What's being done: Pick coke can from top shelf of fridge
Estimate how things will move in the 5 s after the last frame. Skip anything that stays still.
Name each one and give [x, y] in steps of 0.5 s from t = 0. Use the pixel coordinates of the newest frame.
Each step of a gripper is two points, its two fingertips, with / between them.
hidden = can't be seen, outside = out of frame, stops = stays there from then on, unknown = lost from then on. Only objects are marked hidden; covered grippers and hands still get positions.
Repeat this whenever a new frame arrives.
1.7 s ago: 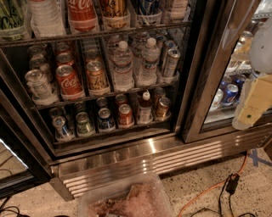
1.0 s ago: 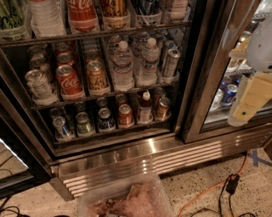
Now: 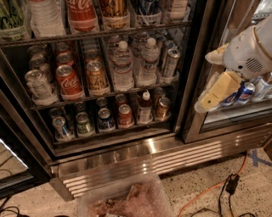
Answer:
robot gripper with yellow fingers: [197, 108]/[207, 57] [192, 103]/[203, 53] [181, 90]/[194, 44] [167, 75]/[183, 32] [153, 59]/[172, 20] [142, 58]/[163, 20] [111, 57]/[135, 18] [85, 50]/[110, 17] [72, 43]/[101, 8] [59, 34]/[93, 0] [59, 32]/[96, 0]

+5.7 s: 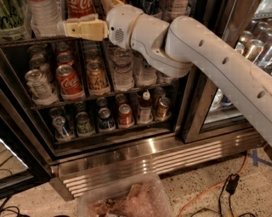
robot gripper with yellow fingers: [59, 28]/[101, 0] [51, 30]/[95, 0] [43, 32]/[89, 0] [43, 32]/[89, 0] [43, 32]/[89, 0] [43, 32]/[89, 0] [45, 31]/[90, 0] [46, 31]/[91, 0] [49, 29]/[94, 0] [49, 29]/[94, 0] [57, 21]/[92, 0]

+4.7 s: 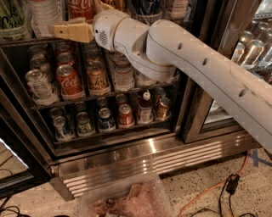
robot gripper with yellow fingers: [49, 29]/[94, 0] [61, 17]/[91, 1] [66, 11]/[89, 0] [67, 8]/[88, 0] [67, 7]/[88, 0] [63, 10]/[90, 0] [51, 18]/[94, 0] [47, 20]/[96, 0] [55, 15]/[93, 0] [63, 9]/[90, 0] [64, 8]/[89, 0]

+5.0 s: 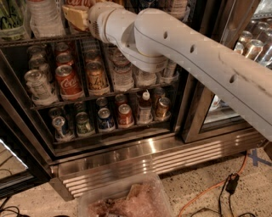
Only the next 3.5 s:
red Coca-Cola can: [79, 11] [79, 9] [77, 4] [72, 1] [61, 2] [69, 11] [76, 20] [79, 25]
robot gripper with yellow fingers: [64, 8]/[89, 0] [63, 6]/[88, 0] [59, 2]/[85, 0] [54, 0]/[80, 0] [42, 0]/[70, 0] [51, 11]/[79, 2] [60, 22]/[88, 3] [64, 28]/[91, 8]

